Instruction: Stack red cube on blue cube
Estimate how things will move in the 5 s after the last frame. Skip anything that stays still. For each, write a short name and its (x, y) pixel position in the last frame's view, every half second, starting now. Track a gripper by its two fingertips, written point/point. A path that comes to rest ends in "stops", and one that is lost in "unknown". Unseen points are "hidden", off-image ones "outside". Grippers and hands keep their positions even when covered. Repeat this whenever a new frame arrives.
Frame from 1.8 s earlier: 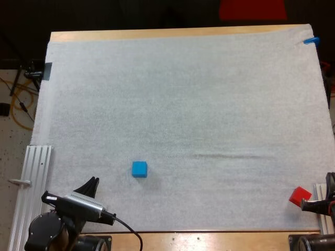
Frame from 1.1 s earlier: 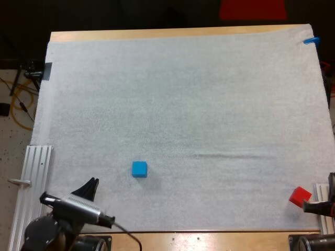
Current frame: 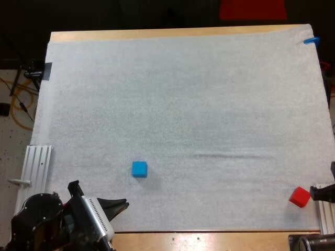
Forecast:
red cube: (300, 197) (300, 197) (300, 197) (300, 197) (300, 197) (300, 197) (290, 177) (280, 158) hidden hidden hidden
robot's left gripper: (124, 205)/(124, 205) (124, 205)/(124, 205) (124, 205)/(124, 205) (124, 205)/(124, 205) (124, 205)/(124, 205) (124, 205)/(124, 205) (124, 205)/(124, 205) (120, 200)/(120, 200) (99, 188)/(99, 188) (91, 187)/(91, 187) (85, 194)/(85, 194)
robot's right gripper: (334, 164)/outside (316, 168)/(331, 163) (301, 186)/(327, 180) (297, 188)/(322, 190) (292, 189)/(316, 195) (289, 190)/(312, 197) (294, 191)/(309, 194) (281, 159)/(295, 153) (222, 139)/(232, 128) (168, 144)/(173, 130) (141, 163)/(144, 149)

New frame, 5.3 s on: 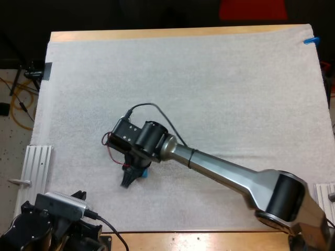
robot's left gripper: (82, 195)/(82, 195) (83, 196)/(83, 196) (83, 196)/(83, 196) (83, 196)/(83, 196) (83, 196)/(83, 196) (80, 190)/(88, 191) (93, 138)/(114, 143) (78, 101)/(98, 101) (79, 101)/(98, 101) (73, 146)/(94, 148) (76, 181)/(96, 184)
robot's right gripper: (132, 169)/(134, 155) (134, 168)/(136, 154) (136, 169)/(139, 156) (135, 171)/(137, 156) (132, 171)/(135, 153) (134, 156)/(140, 133) (180, 86)/(195, 68) (246, 74)/(268, 61) (303, 119)/(331, 111) (315, 150)/outside (316, 175)/outside

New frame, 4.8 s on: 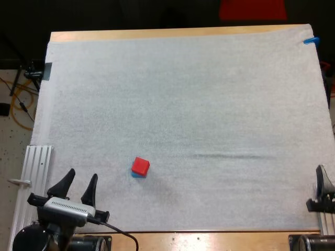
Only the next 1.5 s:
robot's left gripper: (74, 174)/(94, 178) (79, 182)/(98, 184) (80, 179)/(99, 181) (80, 179)/(99, 181)
robot's right gripper: (318, 170)/outside (305, 175)/outside (301, 180)/(330, 172) (301, 180)/(330, 172)

